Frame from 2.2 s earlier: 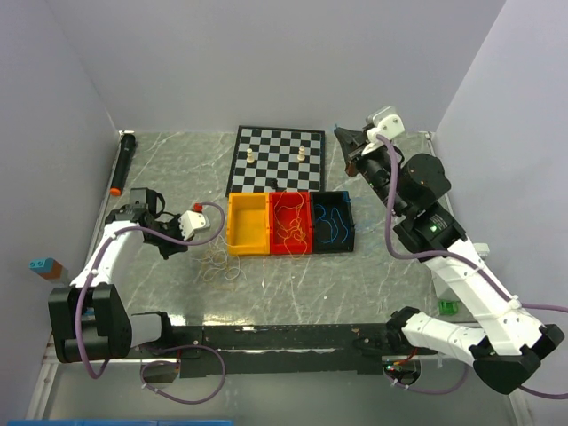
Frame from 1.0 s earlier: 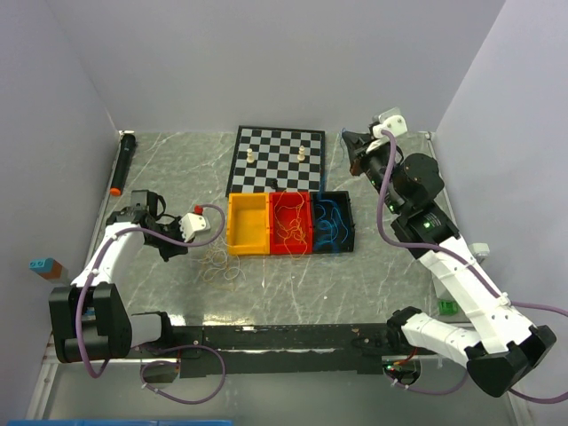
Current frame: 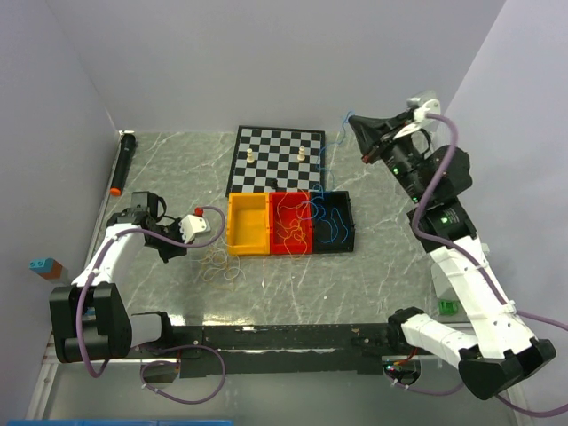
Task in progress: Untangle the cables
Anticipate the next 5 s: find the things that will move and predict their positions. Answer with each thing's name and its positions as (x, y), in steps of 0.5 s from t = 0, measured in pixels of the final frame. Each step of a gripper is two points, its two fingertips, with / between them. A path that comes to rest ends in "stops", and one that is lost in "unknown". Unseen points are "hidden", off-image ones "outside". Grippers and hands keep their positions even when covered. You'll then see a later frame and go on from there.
blue cable: (319, 185) (334, 176) (332, 196) (331, 209) (329, 212) (330, 213) (330, 217) (329, 220) (329, 225) (331, 225) hidden
yellow-orange cable: (217, 265) (217, 265) (217, 265) (217, 265) (217, 265) (217, 265) (217, 265) (217, 265) (217, 265) (218, 265) (229, 266)
robot's left gripper: (186, 253)/(186, 253) (186, 255)/(186, 255) (188, 246)/(188, 246) (189, 247)/(189, 247) (193, 241)/(193, 241) (193, 243)/(193, 243) (192, 243)/(192, 243) (192, 243)/(192, 243) (195, 243)/(195, 243) (202, 234)/(202, 234) (207, 237)/(207, 237)
robot's right gripper: (351, 116)/(351, 116) (356, 111)/(356, 111) (351, 149)/(351, 149) (336, 174)/(336, 174) (331, 210)/(331, 210) (336, 195)/(336, 195) (344, 196)/(344, 196) (331, 208)/(331, 208) (324, 210)/(324, 210) (306, 196)/(329, 195) (261, 244)/(276, 228)

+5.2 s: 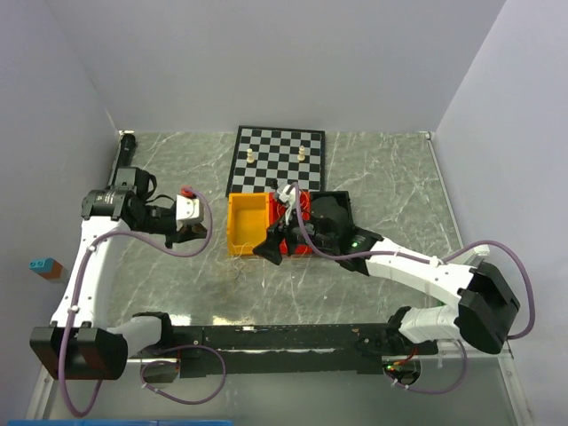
white cable: (231, 257) (233, 250) (228, 255) (224, 259) (222, 260) (220, 261) (232, 258) (249, 257) (265, 257) (245, 266) (292, 231)
yellow-orange cable: (233, 266) (233, 264) (230, 266) (226, 267) hidden hidden (237, 263) (281, 243) (337, 221) (372, 225) (325, 237)
robot's left gripper: (209, 235)/(209, 235) (214, 226)/(214, 227) (207, 236)/(207, 236) (204, 236)/(204, 236) (204, 237)/(204, 237) (205, 235)/(205, 235) (205, 233)/(205, 233) (202, 242)/(202, 242) (193, 258)/(193, 258) (196, 247)/(196, 247) (213, 199)/(213, 199)
robot's right gripper: (253, 250)/(266, 231) (244, 260)/(255, 240) (249, 271)/(259, 255) (231, 295)/(238, 272) (223, 305)/(228, 286) (224, 298)/(225, 294) (236, 280)/(236, 280) (275, 250)/(275, 250) (329, 219)/(329, 219) (362, 213)/(362, 213) (317, 228)/(317, 228)

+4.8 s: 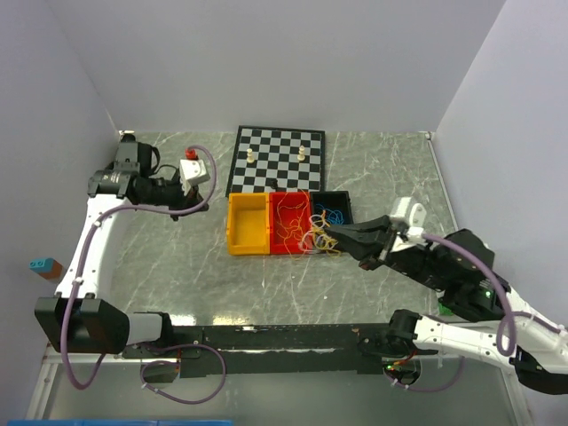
white cable: (304, 237) (272, 222) (282, 231) (289, 227) (295, 241) (297, 231) (301, 243) (298, 246) (288, 241) (283, 235) (291, 230)
yellow-orange cable: (322, 237) (331, 238) (328, 239) (340, 237) (336, 242) (340, 237) (334, 242) (324, 243) (308, 237) (296, 230) (302, 222)
robot's left gripper: (209, 207)/(209, 208) (220, 185)/(220, 185) (239, 191)/(239, 191) (237, 195)/(237, 195) (230, 173)/(230, 173) (239, 219)/(239, 219) (241, 212)/(254, 234) (262, 197)/(264, 226) (284, 241)/(266, 268) (290, 229)/(276, 253) (291, 222)/(279, 249)
robot's right gripper: (320, 226)/(320, 226) (319, 229)/(319, 229) (326, 229)/(326, 229) (333, 230)/(333, 230) (333, 231)/(333, 231) (334, 231)/(334, 231) (327, 233)/(327, 233) (316, 235)/(316, 235) (295, 229)/(295, 229) (287, 213)/(287, 213) (296, 199)/(296, 199)

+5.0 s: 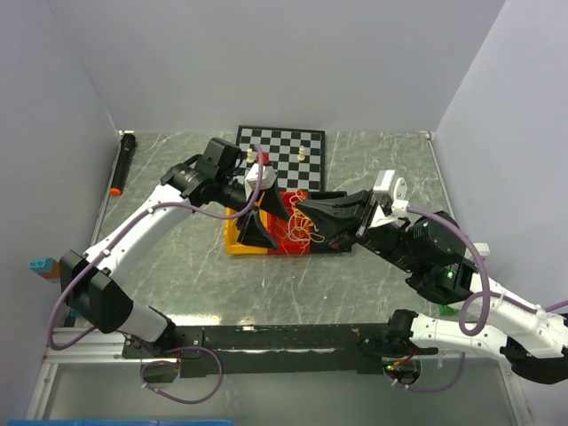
white cable: (291, 230) (290, 231) (296, 229) (314, 226) (301, 235) (285, 236) (284, 232) (265, 213) (250, 219) stops
yellow-orange cable: (302, 222) (306, 215) (312, 210) (344, 207) (397, 217) (449, 211) (415, 210) (345, 203) (334, 195) (316, 196) (302, 202)
robot's left gripper: (291, 221)/(279, 248) (301, 232)/(288, 259) (296, 240)/(296, 240) (290, 243)/(290, 243) (274, 240)/(274, 240) (263, 244)/(263, 244) (263, 230)/(263, 230) (259, 212)/(259, 212) (244, 186)/(244, 186) (248, 199)/(248, 199) (249, 209)/(249, 209)
robot's right gripper: (295, 200)/(295, 200) (301, 193)/(301, 193) (311, 190)/(311, 190) (343, 203)/(343, 203) (415, 202)/(415, 202) (468, 200)/(468, 200) (414, 185)/(414, 185) (326, 175)/(326, 175) (317, 168)/(317, 168) (298, 168)/(298, 168) (292, 167)/(292, 167)

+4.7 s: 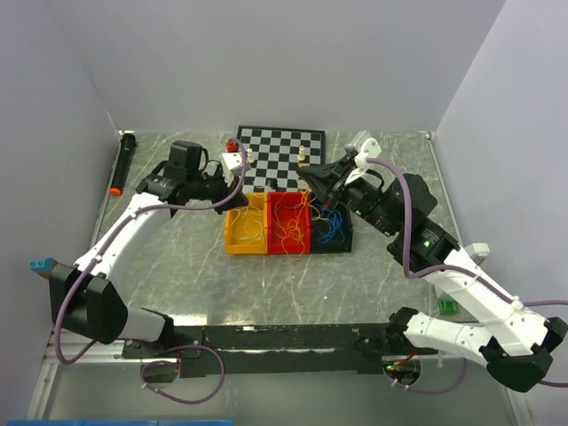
yellow-orange cable: (309, 197) (297, 204) (292, 210) (291, 214) (291, 214) (289, 215) (289, 224) (290, 227) stops
robot's left gripper: (248, 203)/(248, 203) (249, 211)/(249, 211) (245, 218)/(247, 221) (236, 201)/(251, 222) (228, 172)/(245, 193) (209, 169)/(230, 185) (197, 159)/(222, 174) (193, 159)/(220, 170) stops
robot's right gripper: (297, 168)/(297, 168) (285, 171)/(285, 171) (279, 176)/(279, 176) (274, 187)/(274, 187) (274, 180)/(274, 180) (272, 180)/(272, 180) (283, 208)/(283, 208) (279, 212)/(279, 212) (275, 201)/(292, 196) (295, 200)/(310, 197) (296, 213)/(301, 212)

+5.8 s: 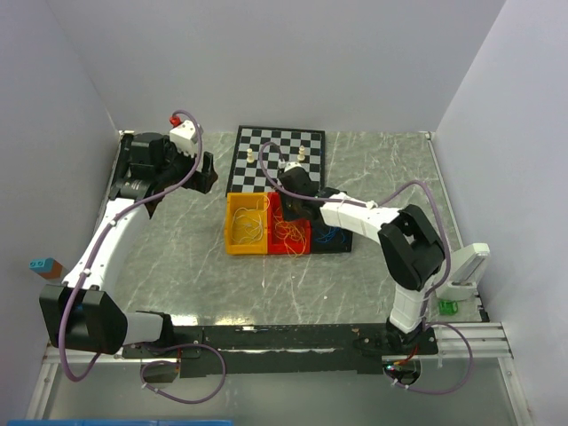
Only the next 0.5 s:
robot's right gripper: (285, 214)/(285, 214) (281, 207)/(295, 205)

